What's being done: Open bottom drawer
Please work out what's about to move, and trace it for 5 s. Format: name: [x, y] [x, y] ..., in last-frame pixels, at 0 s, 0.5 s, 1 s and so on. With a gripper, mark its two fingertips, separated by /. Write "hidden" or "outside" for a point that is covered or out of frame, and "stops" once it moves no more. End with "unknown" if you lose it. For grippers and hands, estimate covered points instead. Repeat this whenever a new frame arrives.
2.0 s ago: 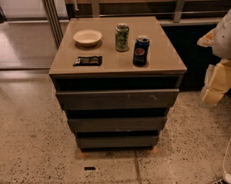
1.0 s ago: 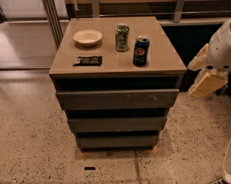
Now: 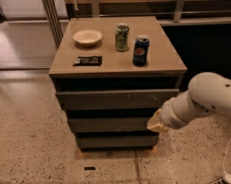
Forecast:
robot gripper with yellow fingers: [148, 125]/[147, 128] [148, 125]/[147, 128] [146, 133]/[145, 136] [141, 132]/[140, 134] [138, 132]/[137, 134] [137, 137]/[136, 139] [136, 139]/[136, 142] [136, 144]/[136, 147] [136, 148]/[135, 151] [138, 149]/[137, 152] [141, 143]/[139, 157]

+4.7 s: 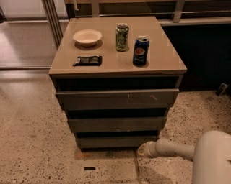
robot gripper with yellow fingers: [139, 149]/[138, 152] [143, 140]/[139, 160] [144, 133]/[139, 161] [142, 132]/[137, 157] [139, 131]/[134, 155] [139, 131]/[134, 155] [139, 132]/[134, 156] [138, 132]/[135, 157] [139, 133]/[135, 158] [138, 134]/[136, 160] [137, 137]/[136, 164]

